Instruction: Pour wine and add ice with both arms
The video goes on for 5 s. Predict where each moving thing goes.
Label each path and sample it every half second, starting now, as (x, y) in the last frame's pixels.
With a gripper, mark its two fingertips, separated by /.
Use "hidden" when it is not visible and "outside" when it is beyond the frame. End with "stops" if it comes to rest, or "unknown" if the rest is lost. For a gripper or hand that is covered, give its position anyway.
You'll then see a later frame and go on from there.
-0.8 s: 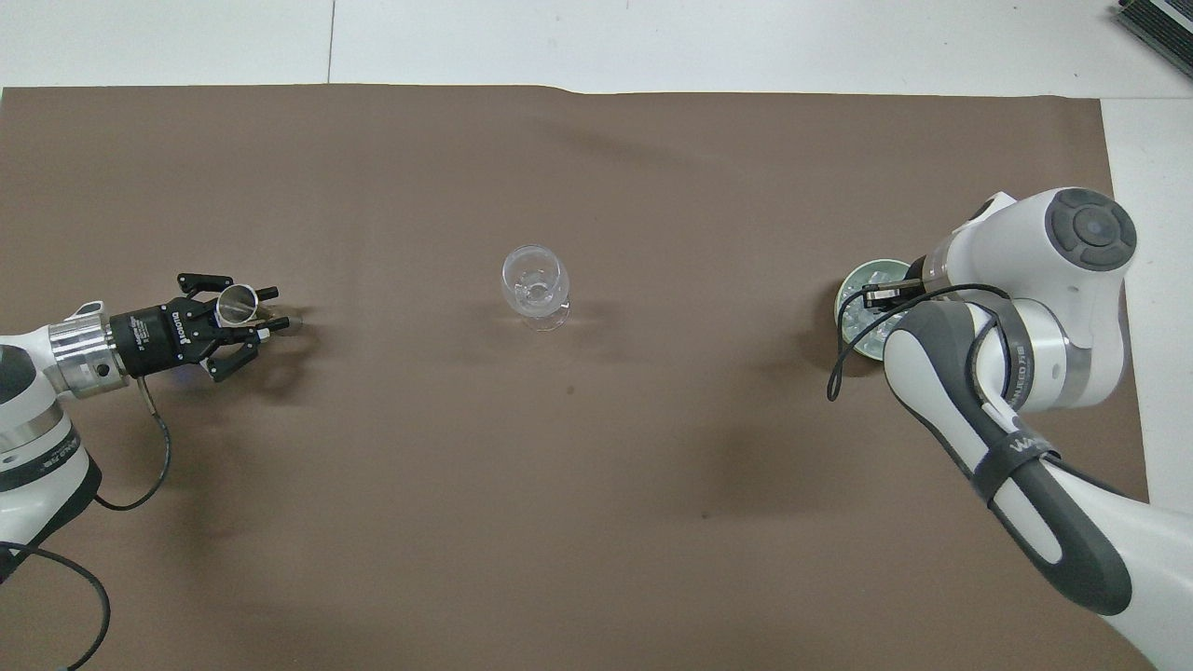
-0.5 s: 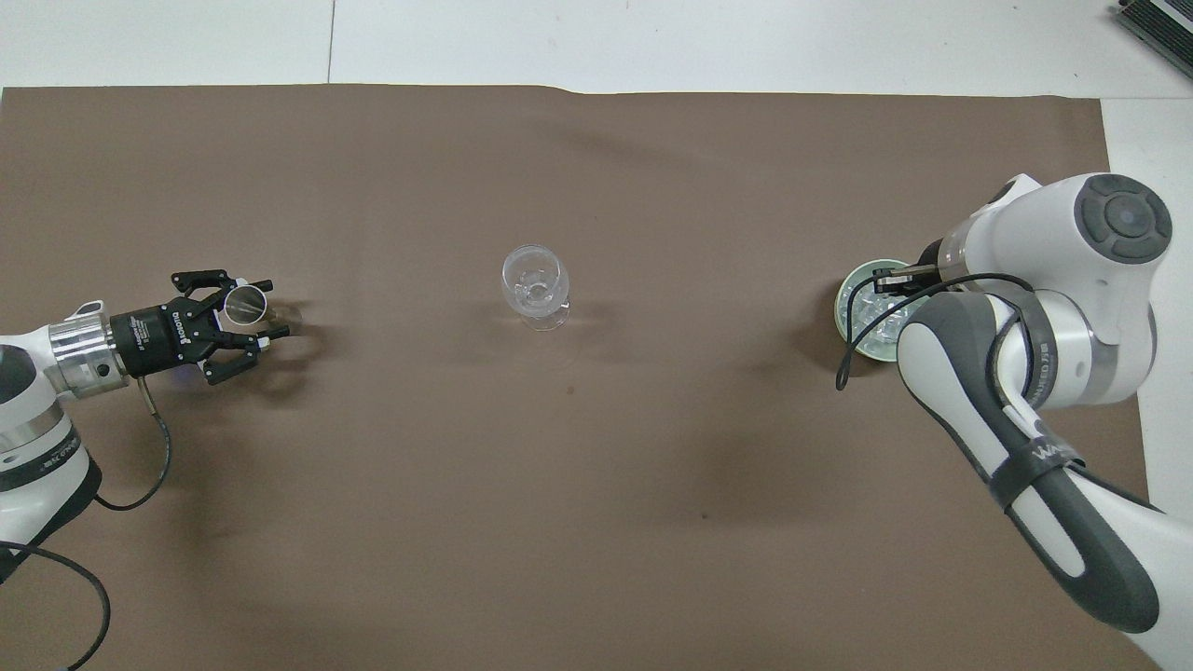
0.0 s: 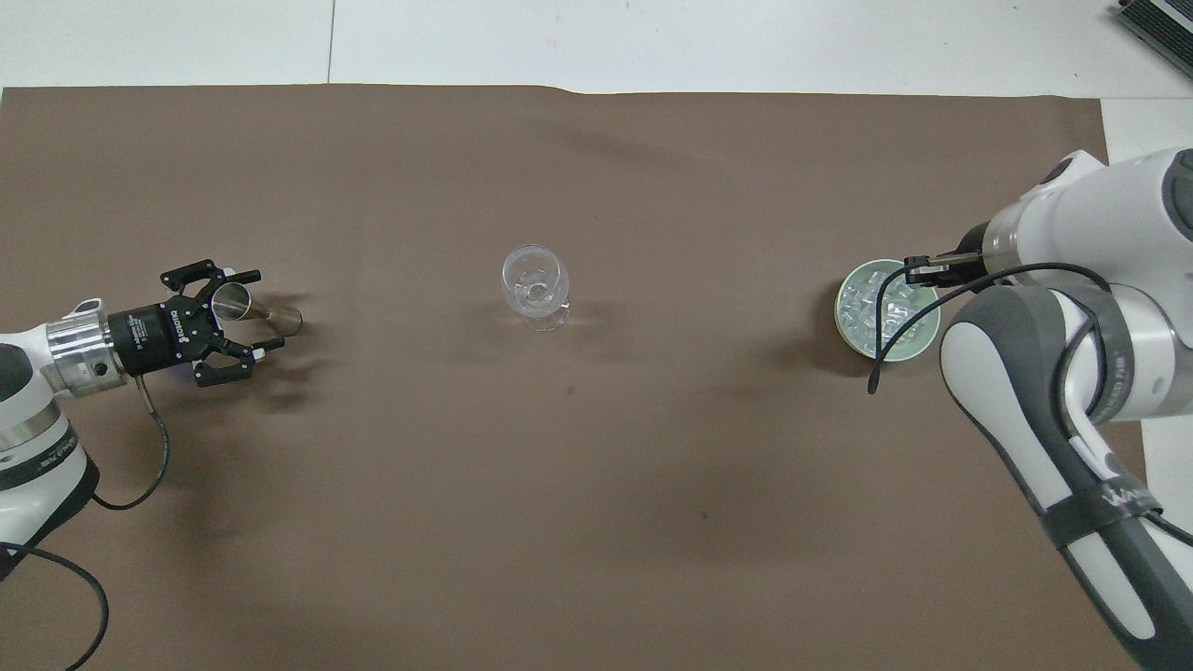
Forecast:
robot's left gripper: (256, 271)/(279, 331) (237, 267)/(256, 333) (209, 269)/(213, 344) (150, 261)/(135, 339) (88, 277)/(43, 345) (114, 265)/(46, 320) (132, 288)/(50, 324) (125, 303)/(33, 322) (124, 331)/(18, 342) (127, 339)/(20, 348) (136, 342)/(28, 345)
robot's right gripper: (934, 278)/(915, 279) (961, 284)/(940, 285) (1005, 294)/(982, 295) (1008, 271)/(984, 272) (923, 264)/(899, 263) (758, 267)/(735, 263) (633, 280)/(611, 275) (560, 301)/(538, 299) (542, 286)/(520, 284) (539, 274)/(518, 272) (540, 274)/(519, 272)

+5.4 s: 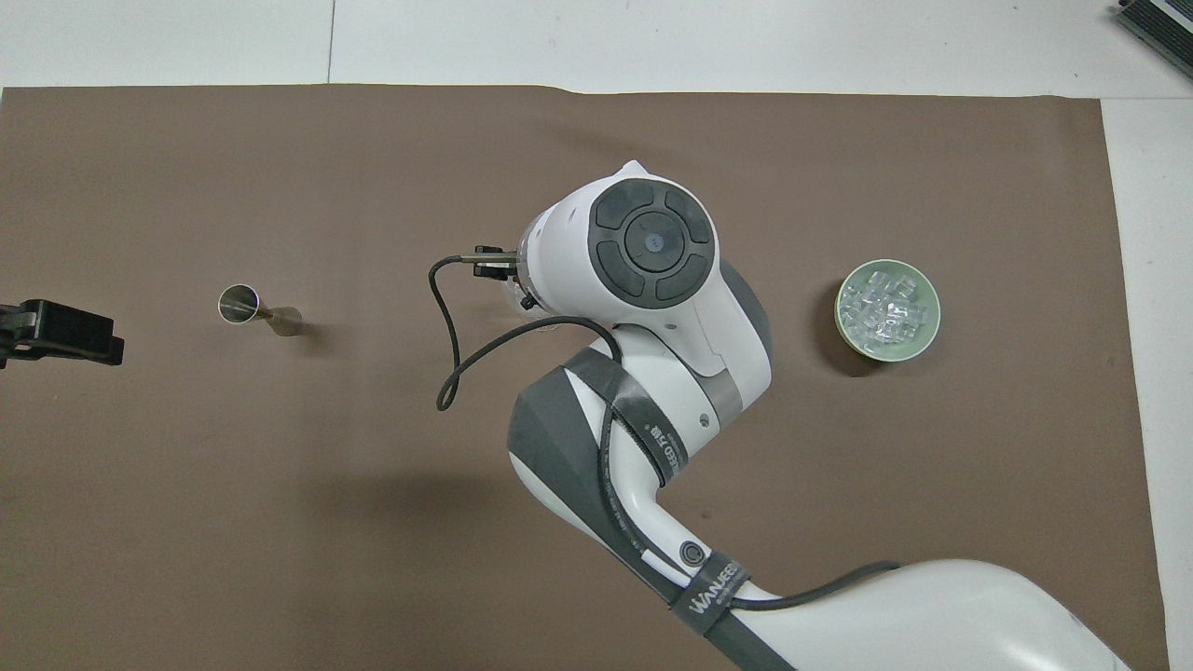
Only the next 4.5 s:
robot's right gripper: (542, 273)/(518, 271) (543, 273)/(518, 270) (575, 239)/(545, 234) (752, 223)/(675, 204) (903, 253)/(805, 229) (972, 289)/(868, 271) (1013, 317)/(907, 302) (1061, 337)/(948, 322) (1083, 357)/(969, 338) (1081, 372)/(970, 354)

